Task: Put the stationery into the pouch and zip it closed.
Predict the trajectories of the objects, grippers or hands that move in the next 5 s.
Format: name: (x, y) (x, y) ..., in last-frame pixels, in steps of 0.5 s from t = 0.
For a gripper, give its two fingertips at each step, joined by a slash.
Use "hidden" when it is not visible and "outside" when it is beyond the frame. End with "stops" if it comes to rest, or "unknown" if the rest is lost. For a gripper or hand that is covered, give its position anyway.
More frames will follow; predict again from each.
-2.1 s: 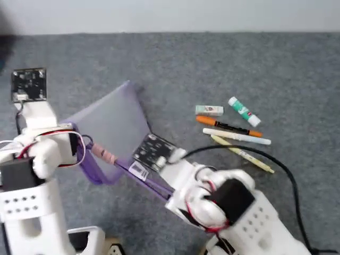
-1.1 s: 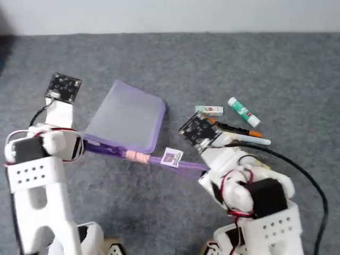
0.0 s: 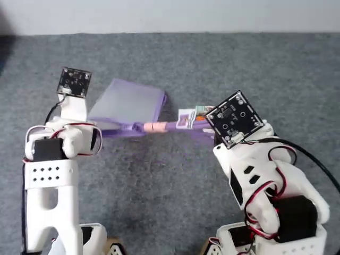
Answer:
purple mesh zipper pouch: (126, 110) (132, 101) (138, 97) (141, 97) (145, 97) (143, 103) (135, 117) (134, 123) (131, 129) (130, 134) (131, 134)
left gripper: (90, 129)/(92, 124) (94, 117)/(96, 112) (100, 111)/(102, 107) (107, 111)/(108, 106) (113, 110)/(115, 106) (110, 111)/(112, 106) (100, 120)/(101, 115) (99, 126)/(100, 122) (95, 132)/(97, 127) (95, 137)/(96, 132) (95, 137)/(96, 132)
right gripper: (217, 133)/(221, 129) (219, 128)/(223, 124) (222, 125)/(226, 121) (222, 125)/(227, 121) (223, 124)/(227, 120) (236, 103)/(247, 93) (244, 105)/(255, 93) (256, 105)/(268, 94) (267, 112)/(276, 106) (254, 130)/(269, 125) (224, 151)/(245, 142)

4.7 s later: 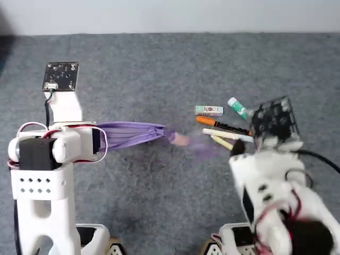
yellow pen: (242, 154) (242, 154) (242, 153) (242, 153) (242, 153) (237, 149) (229, 151) (179, 126) (120, 101) (114, 115) (119, 134)
right gripper: (239, 140)/(261, 133) (213, 158)/(235, 147) (214, 158)/(232, 147) (220, 153)/(236, 143) (227, 148)/(240, 139) (230, 146)/(238, 142) (225, 145)/(232, 142) (172, 126)/(184, 123) (111, 99)/(125, 94) (104, 112)/(115, 106) (142, 100)/(151, 95)

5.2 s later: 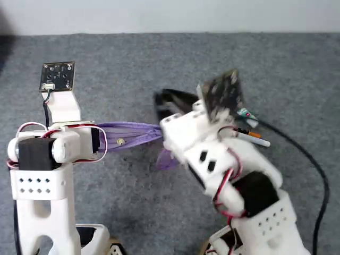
orange and black marker: (229, 126) (229, 126) (229, 126) (228, 126) (226, 126) (223, 123) (222, 109) (221, 96) (214, 93) (191, 101) (166, 109)
cream white pen: (237, 135) hidden hidden hidden hidden (226, 140) (221, 143) (215, 147) (211, 149) stops
green and white eraser: hidden (209, 110) (209, 110) (209, 109) (211, 106) (214, 103) (214, 103) (214, 103) hidden hidden (214, 103)
right gripper: (157, 95)/(165, 91) (217, 118)/(227, 114) (218, 131)/(231, 119) (215, 131)/(227, 118) (215, 128)/(224, 117) (216, 119)/(223, 114) (217, 106)/(224, 102) (215, 94)/(224, 90) (206, 88)/(218, 84) (184, 97)/(198, 92) (159, 109)/(175, 102)

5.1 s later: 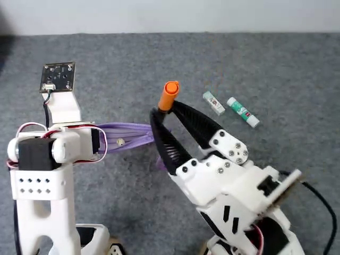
orange and black marker: (161, 110) (125, 116) (121, 125) (125, 139) (126, 142) stops
cream white pen: (211, 149) (211, 149) (211, 149) hidden hidden hidden (211, 149) (211, 149) (209, 153) (210, 133) (206, 112)
right gripper: (155, 111)/(171, 104) (118, 115)/(131, 107) (114, 127)/(125, 121) (131, 112)/(144, 98) (179, 103)/(189, 99) (192, 109)/(203, 105) (194, 117)/(208, 110) (194, 125)/(206, 120) (195, 129)/(203, 125) (202, 109)/(209, 106) (205, 92)/(214, 88)

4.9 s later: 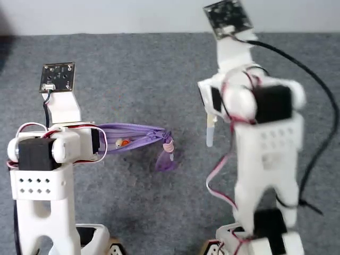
cream white pen: (211, 112) (189, 116) (144, 111) (130, 112) (116, 112) (112, 120) (126, 138) stops
right gripper: (208, 89)/(216, 86) (195, 104)/(206, 97) (150, 99)/(161, 89) (126, 90)/(136, 82) (101, 80)/(110, 74) (99, 91)/(108, 86) (126, 130)/(137, 122) (135, 119)/(152, 107) (189, 92)/(197, 88) (210, 93)/(222, 87) (207, 101)/(221, 93)

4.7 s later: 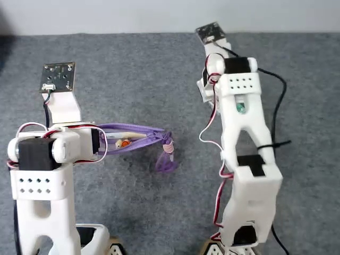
green and white eraser: (214, 103) (210, 105) (207, 108) (205, 109) (205, 109) (205, 110) (209, 111) (214, 114) (179, 127) (124, 123) (119, 131)
right gripper: (209, 99)/(222, 91) (206, 103)/(220, 94) (203, 107)/(218, 97) (202, 107)/(217, 97) (199, 108)/(214, 98) (199, 113)/(212, 104) (203, 113)/(214, 107) (208, 117)/(220, 111) (173, 133)/(187, 126) (113, 124)/(130, 116) (110, 133)/(123, 123)

